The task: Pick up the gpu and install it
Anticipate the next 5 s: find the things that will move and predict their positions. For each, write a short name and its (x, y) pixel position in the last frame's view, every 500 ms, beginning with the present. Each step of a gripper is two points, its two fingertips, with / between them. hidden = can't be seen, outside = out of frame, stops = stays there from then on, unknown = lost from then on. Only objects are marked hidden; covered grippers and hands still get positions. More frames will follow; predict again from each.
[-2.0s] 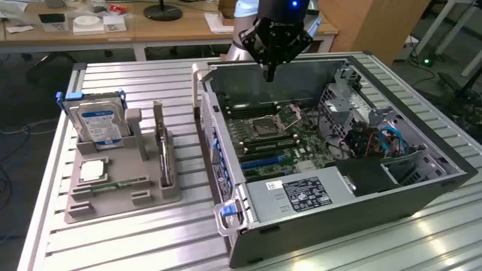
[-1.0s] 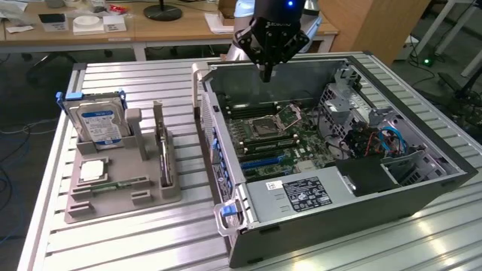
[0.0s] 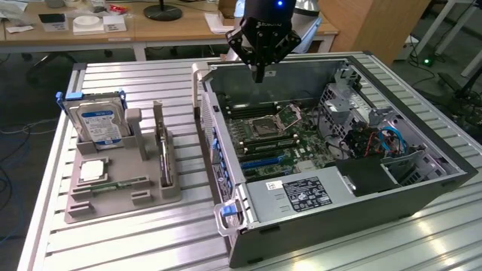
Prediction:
gripper: (257, 81)/(257, 81) (253, 81)/(253, 81) (250, 81)/(250, 81) (247, 82)/(247, 82) (244, 82)/(244, 82) (242, 82)/(242, 82) (239, 82)/(239, 82) (237, 82)/(237, 83) (234, 83)/(234, 83) (231, 83)/(231, 83) (229, 83)/(229, 83)

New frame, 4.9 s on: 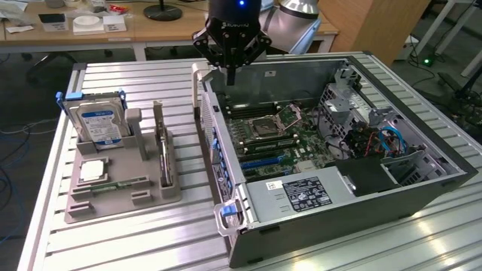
gripper: (229, 83)/(229, 83) (227, 83)/(227, 83) (224, 84)/(224, 84) (222, 84)/(222, 84) (219, 84)/(219, 84) (216, 84)/(216, 84) (213, 85)/(213, 85) (210, 85)/(210, 85) (207, 85)/(207, 85) (204, 86)/(204, 86) (201, 86)/(201, 86)

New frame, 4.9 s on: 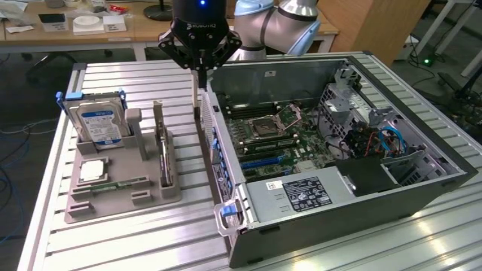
gripper: (202, 86)/(202, 86) (199, 86)/(199, 86) (196, 87)/(196, 87) (193, 87)/(193, 87) (191, 87)/(191, 87) (189, 87)/(189, 87) (187, 88)/(186, 88) (184, 88)/(184, 88) (181, 88)/(181, 88) (177, 89)/(177, 89) (173, 89)/(173, 89)

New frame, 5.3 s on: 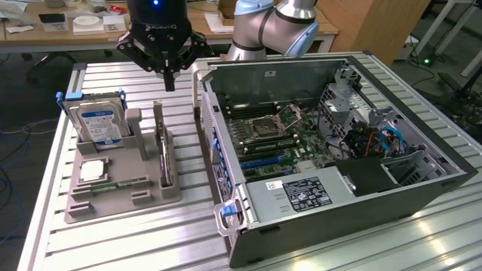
gripper: (171, 89)/(171, 89) (166, 90)/(166, 90) (161, 91)/(161, 91) (155, 91)/(155, 91) (149, 92)/(149, 92) (142, 93)/(142, 93) (140, 93)/(140, 93) stops

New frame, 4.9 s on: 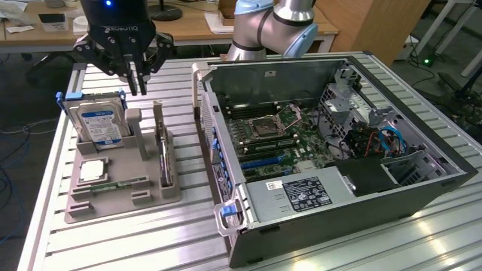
gripper: (142, 93)/(138, 93) (147, 93)/(132, 94) (153, 92)/(126, 93) (154, 91)/(123, 94) (154, 92)/(122, 95) (154, 93)/(123, 96) (154, 94)/(123, 98) (154, 95)/(123, 99) (154, 96)/(123, 100) stops

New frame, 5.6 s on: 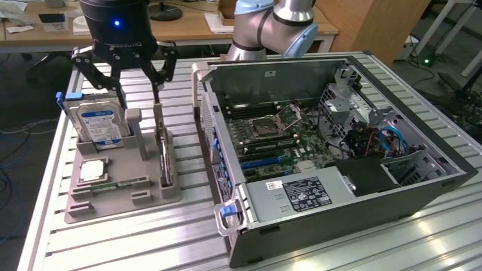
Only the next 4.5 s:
gripper: (155, 101)/(125, 105) (156, 103)/(126, 107) (156, 104)/(126, 108) (157, 105)/(127, 109) (158, 106)/(128, 110) (159, 107)/(130, 111) (161, 108)/(132, 113) (162, 112)/(133, 116) (163, 118)/(135, 122) (166, 122)/(138, 127)

